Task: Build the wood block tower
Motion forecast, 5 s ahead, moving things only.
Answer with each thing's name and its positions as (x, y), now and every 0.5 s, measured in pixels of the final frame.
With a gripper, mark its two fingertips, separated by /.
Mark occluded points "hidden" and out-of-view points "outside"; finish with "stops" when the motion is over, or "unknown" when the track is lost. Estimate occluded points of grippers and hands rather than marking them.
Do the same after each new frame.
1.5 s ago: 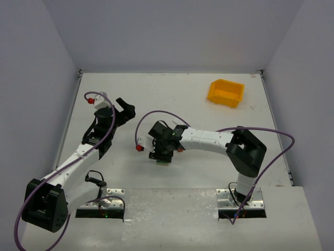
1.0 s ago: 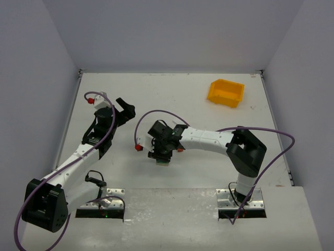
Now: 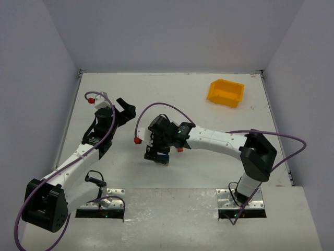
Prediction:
brown block: hidden hidden (171, 134) (171, 134) (170, 135) (172, 137) (172, 132) (171, 129) (171, 129) (170, 130) (172, 123)
green cylinder block: hidden hidden (162, 131) (162, 131) (162, 131) (161, 129) (161, 128) (160, 130) (159, 133) (157, 137) (153, 141)
robot's left gripper: (119, 113)/(134, 107) (124, 113)/(139, 107) (130, 116)/(145, 112) (131, 116)/(146, 112) (132, 116)/(146, 112) (132, 116)/(146, 113) (150, 115)/(159, 117) (168, 125)/(168, 131) (172, 129)/(170, 135) (171, 130)/(170, 132) (174, 124)/(174, 127)
robot's right gripper: (155, 162)/(158, 144) (182, 136)/(196, 128) (183, 142)/(194, 134) (173, 130)/(181, 125) (170, 133)/(177, 128) (172, 132)/(172, 132) (175, 125)/(175, 125) (175, 130)/(175, 130) (174, 128)/(174, 128) (174, 127)/(174, 127) (176, 130)/(185, 109)

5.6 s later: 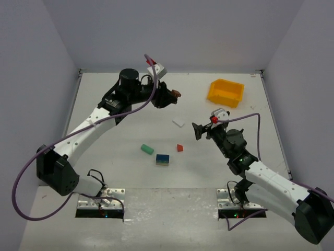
brown block: (175, 96) (175, 94) (146, 83) (116, 66) (117, 67) (120, 67) (142, 73) (158, 83) (172, 93) (171, 109) (170, 126)
green cylinder block: (147, 149) (141, 158) (136, 168) (130, 179) hidden hidden hidden hidden (192, 128) (195, 128) (197, 128)
robot's left gripper: (174, 94)/(177, 98) (175, 91)/(177, 95) (119, 63)/(125, 64) (112, 68)/(118, 67) (113, 69)/(119, 68) (117, 68)/(123, 68) (141, 72)/(145, 73) (168, 82)/(171, 85) (174, 92)/(176, 96) (170, 108)/(171, 113) (171, 125)/(171, 129)
robot's right gripper: (192, 123)/(210, 115) (197, 122)/(214, 118) (141, 155)/(147, 137) (123, 183)/(126, 165) (124, 174)/(125, 170) (150, 128)/(153, 125) (184, 123)/(188, 122) (189, 127)/(194, 127) (183, 127)/(194, 126) (191, 125)/(208, 124) (202, 127)/(220, 129)

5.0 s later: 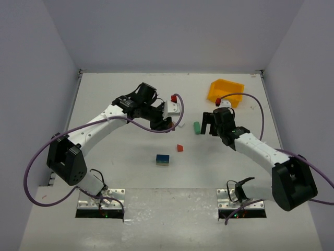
brown block: (170, 126) (170, 129) (169, 130) (169, 136) (170, 144) hidden hidden hidden hidden hidden hidden
robot's left gripper: (171, 125)/(171, 130) (170, 128)/(170, 132) (170, 129)/(170, 133) (169, 133)/(169, 137) (169, 141)/(169, 145) (168, 149)/(167, 154) (166, 152)/(165, 157) stops
robot's right gripper: (202, 127)/(219, 129) (192, 127)/(208, 128) (190, 125)/(206, 127) (191, 125)/(207, 126) (201, 116)/(218, 119) (211, 120)/(228, 124) (213, 122)/(231, 127) stops

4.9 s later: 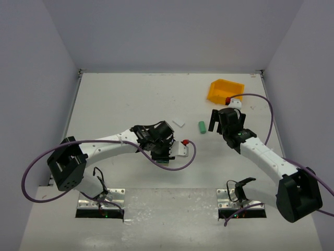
green cylinder block: (202, 127) (202, 127) (202, 127) (202, 127) (202, 127) (202, 127) (202, 127) (202, 127) hidden (193, 131) (192, 129)
robot's left gripper: (165, 154)/(164, 158) (165, 154)/(164, 159) (165, 154)/(164, 159) (165, 153)/(164, 161) (167, 145)/(164, 163) (164, 103)/(170, 122) (146, 54)/(165, 52) (141, 105)/(157, 103) (143, 103)/(159, 102) (173, 120)/(184, 125) (187, 128)/(194, 131)
robot's right gripper: (213, 123)/(231, 127) (213, 123)/(231, 127) (213, 123)/(231, 127) (213, 123)/(231, 127) (213, 124)/(230, 128) (212, 122)/(230, 125) (202, 128)/(218, 129) (196, 130)/(208, 130) (199, 131)/(203, 130) (191, 134)/(193, 132) (189, 134)/(191, 131)

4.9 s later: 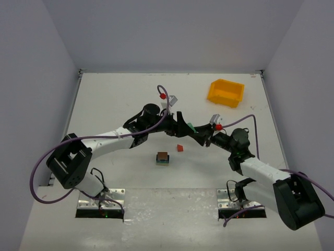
green cylinder block: (192, 129) (192, 129) (190, 129) (178, 129) (165, 145) (162, 151) (163, 153) (163, 153) (163, 153) (163, 153) hidden
robot's left gripper: (186, 129)/(193, 132) (189, 127)/(193, 129) (191, 129)/(194, 131) (176, 124)/(179, 126) (162, 141)/(166, 143) (160, 146)/(164, 148) stops
robot's right gripper: (189, 133)/(191, 130) (189, 134)/(191, 131) (187, 138)/(193, 129) (186, 143)/(195, 129) (189, 138)/(200, 129) stops

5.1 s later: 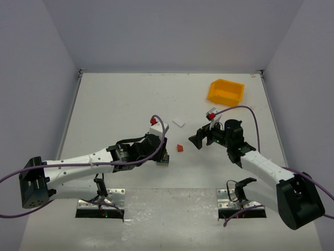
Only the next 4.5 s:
robot's left gripper: (161, 148)/(165, 150) (161, 148)/(165, 150) (162, 148)/(166, 150) (162, 148)/(166, 151) (161, 148)/(166, 150) (161, 147)/(165, 150) (161, 147)/(165, 150) (158, 146)/(169, 152) (156, 140)/(173, 149) (128, 125)/(146, 120)
robot's right gripper: (189, 138)/(200, 129) (189, 138)/(200, 129) (189, 138)/(200, 129) (189, 137)/(200, 129) (189, 138)/(200, 129) (189, 138)/(200, 129) (189, 138)/(200, 129) (188, 138)/(200, 129) (188, 136)/(199, 127) (177, 123)/(188, 113)

